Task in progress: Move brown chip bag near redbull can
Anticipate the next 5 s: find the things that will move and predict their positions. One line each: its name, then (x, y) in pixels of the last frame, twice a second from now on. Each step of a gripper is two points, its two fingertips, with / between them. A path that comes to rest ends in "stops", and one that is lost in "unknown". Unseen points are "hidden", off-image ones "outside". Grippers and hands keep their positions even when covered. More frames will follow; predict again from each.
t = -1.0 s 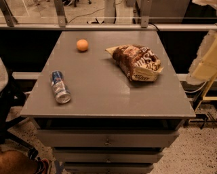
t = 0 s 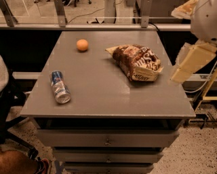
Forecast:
brown chip bag: (136, 63) (136, 63) (136, 63) (136, 63) (136, 63) (134, 63) (133, 63) (132, 61) (129, 58) (116, 58) (97, 60)
robot gripper with yellow fingers: (172, 83)/(172, 14) (167, 86)/(164, 23) (161, 89)/(157, 32) (154, 98)/(147, 48) (147, 99)/(141, 60) (141, 94)/(137, 69) (136, 80)/(133, 69) (132, 69)/(128, 64) (124, 62)/(121, 56) (107, 62)/(103, 57) (88, 65)/(83, 60)

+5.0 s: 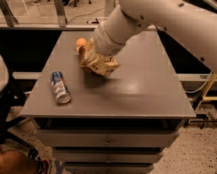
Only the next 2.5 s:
brown chip bag: (97, 60) (90, 64) (89, 65) (89, 66) (88, 68) (88, 70)
robot gripper with yellow fingers: (88, 65)/(83, 60) (82, 69)/(78, 65) (81, 71)/(77, 66) (81, 73)/(76, 65) (87, 83)/(73, 54) (93, 91)/(70, 44)

